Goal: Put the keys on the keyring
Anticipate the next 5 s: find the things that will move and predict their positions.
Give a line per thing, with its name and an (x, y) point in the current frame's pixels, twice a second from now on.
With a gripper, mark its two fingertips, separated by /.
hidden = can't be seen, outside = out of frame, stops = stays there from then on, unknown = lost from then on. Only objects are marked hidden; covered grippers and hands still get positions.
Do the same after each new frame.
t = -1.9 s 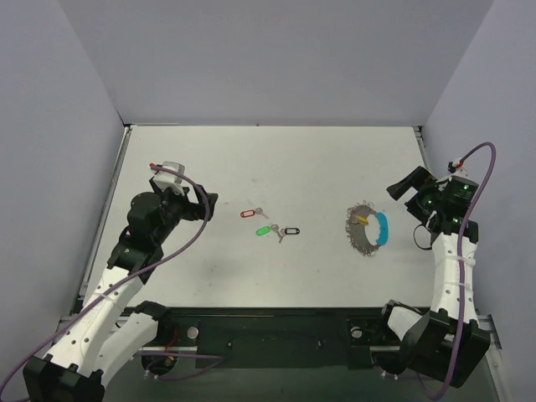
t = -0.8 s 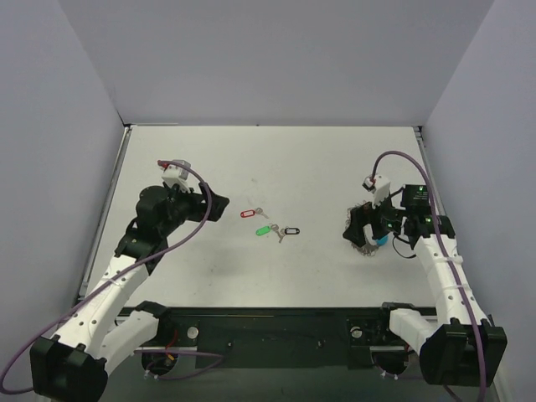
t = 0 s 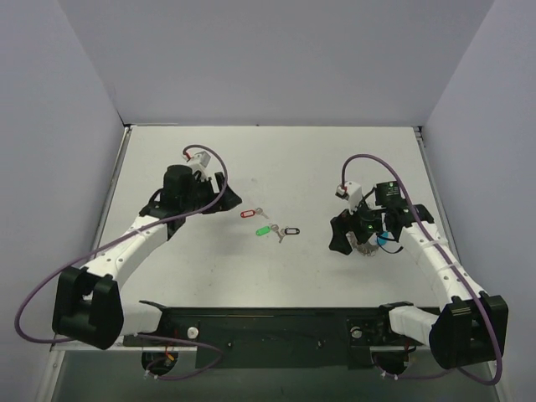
key with red tag: (254, 214) (254, 214) (254, 214) (254, 214) (254, 214) (254, 214) (253, 214) (248, 213) hidden (250, 240) (253, 242)
robot's left gripper: (222, 203)/(240, 200) (246, 208)/(255, 210) (249, 211)/(256, 214) (250, 211)/(256, 214) (252, 211)/(256, 213) (252, 211)/(255, 212) (253, 212)/(253, 212) (248, 207)/(248, 207) (241, 219)/(241, 219) (248, 234)/(248, 234) (253, 234)/(253, 234)
robot's right gripper: (330, 247)/(348, 228) (331, 245)/(349, 226) (330, 246)/(348, 228) (330, 248)/(348, 229) (330, 248)/(347, 229) (330, 249)/(347, 230) (330, 250)/(347, 231) (330, 254)/(344, 233) (330, 264)/(338, 237) (332, 254)/(333, 222) (332, 260)/(330, 227)

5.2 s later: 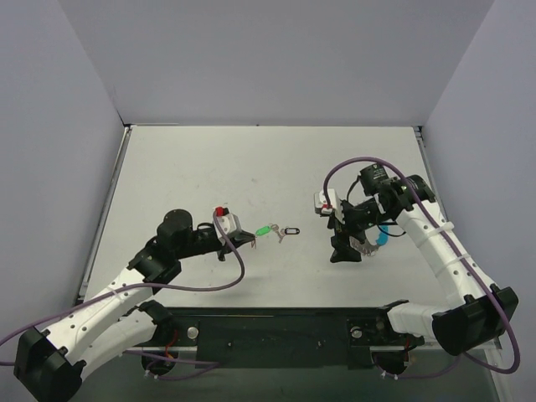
key with red tag: (254, 243) (269, 253) (272, 255) (273, 255) (274, 256) (275, 257) (274, 255) (274, 255) (275, 256) (276, 258) (278, 259)
robot's left gripper: (254, 237)/(254, 237) (266, 248)/(266, 248) (270, 251)/(270, 251) stops
robot's right gripper: (331, 261)/(327, 228) (328, 267)/(321, 234) (329, 271)/(322, 238) (322, 272)/(308, 246) (302, 259)/(295, 247) (282, 254)/(280, 244) (278, 257)/(276, 250) (278, 257)/(276, 251) (278, 257)/(276, 251) (276, 255)/(275, 250) (275, 254)/(275, 252)

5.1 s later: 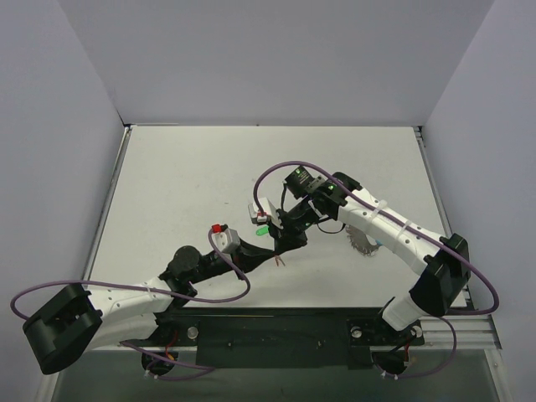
key with red tag: (279, 259) (291, 251) (330, 256) (346, 259) (341, 262) (338, 261) (339, 261) (342, 262) (344, 264) (343, 263) (340, 262)
robot's left gripper: (274, 253)/(274, 253) (260, 239)/(267, 255) (238, 223)/(249, 240) (213, 229)/(227, 247) stops
robot's right gripper: (275, 254)/(275, 252) (287, 249)/(286, 247) (346, 258)/(346, 256) (351, 256)/(351, 254) (343, 257)/(343, 255) (336, 257)/(337, 256) (353, 259)/(353, 258) (367, 268)/(368, 266) (350, 258)/(350, 256) (336, 256)/(337, 255) (333, 257)/(333, 256)

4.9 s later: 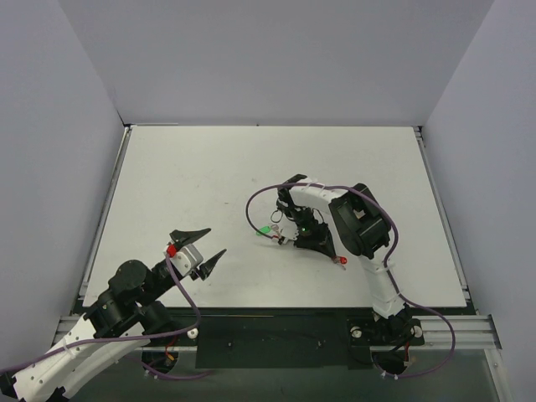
key with red tag: (340, 262) (339, 261) (339, 261) (339, 261) (339, 261) (339, 261) (338, 262) (325, 265) (313, 269) stops
robot's left gripper: (211, 229)/(226, 249) (211, 230)/(226, 249) (210, 229)/(226, 248) (210, 229)/(226, 248) (211, 229)/(226, 249) (211, 230)/(226, 249) (213, 231)/(228, 251) (253, 247)/(257, 260) (288, 268)/(290, 275) (306, 264)/(308, 271) (310, 264)/(312, 270)
robot's right gripper: (333, 257)/(334, 256) (331, 258)/(332, 254) (334, 250)/(336, 244) (333, 260)/(334, 246) (331, 258)/(330, 247) (331, 258)/(330, 251) (331, 256)/(331, 254) (324, 264)/(323, 262) (315, 265)/(314, 263) stops

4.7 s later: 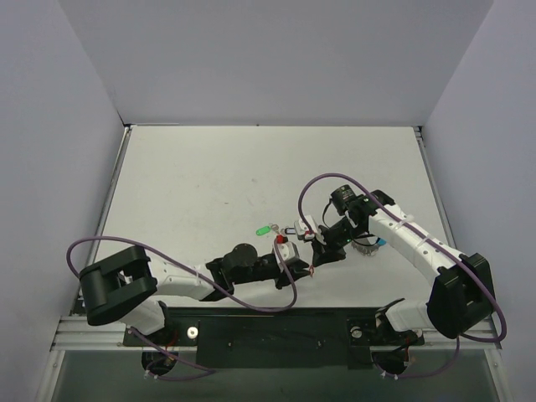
key with red tag: (312, 269) (312, 270) (312, 270) (306, 269) (302, 268) (302, 268) (302, 269) (303, 270) (304, 271) (317, 265) (340, 265)
robot's left gripper: (308, 266)/(310, 272) (311, 263)/(313, 269) (311, 265)/(312, 268) (310, 265)/(310, 265) (300, 264)/(300, 264) (301, 265)/(301, 265) (301, 265)/(301, 265) (302, 266)/(302, 266) (302, 266)/(302, 267) (288, 254)/(293, 266) (276, 254)/(282, 266)
robot's right gripper: (313, 265)/(313, 263) (314, 265)/(313, 263) (313, 266)/(312, 264) (313, 267)/(311, 261) (312, 263)/(310, 254) (311, 265)/(308, 256) (307, 267)/(305, 262) (305, 268)/(304, 264) (304, 267)/(303, 265) (317, 260)/(316, 258) (348, 263)/(347, 261)

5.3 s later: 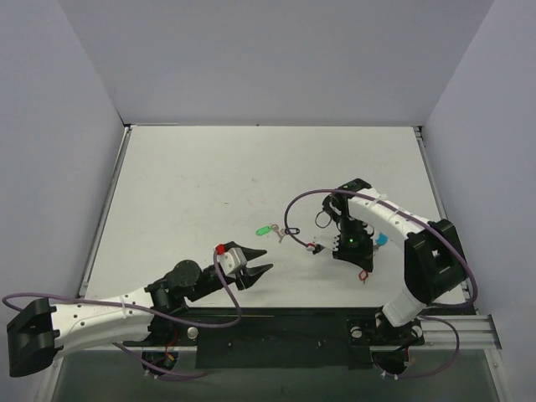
key with red tag: (363, 276) (348, 269) (343, 267) stops
robot's left gripper: (266, 251)/(273, 264) (256, 250)/(263, 262) (256, 250)/(263, 263) (256, 250)/(263, 263) (256, 250)/(263, 263) (257, 251)/(264, 264) (255, 249)/(264, 264) (244, 234)/(262, 255) (202, 202)/(225, 209) (199, 212)/(222, 221) (197, 211)/(220, 219)
robot's right gripper: (370, 271)/(370, 270) (351, 263)/(351, 261) (345, 262)/(346, 261) (342, 263)/(343, 261) (340, 265)/(342, 260) (341, 251)/(343, 246) (346, 256)/(348, 249) (345, 246)/(349, 240) (358, 223)/(368, 217) (358, 228)/(366, 224) (363, 212)/(368, 209)

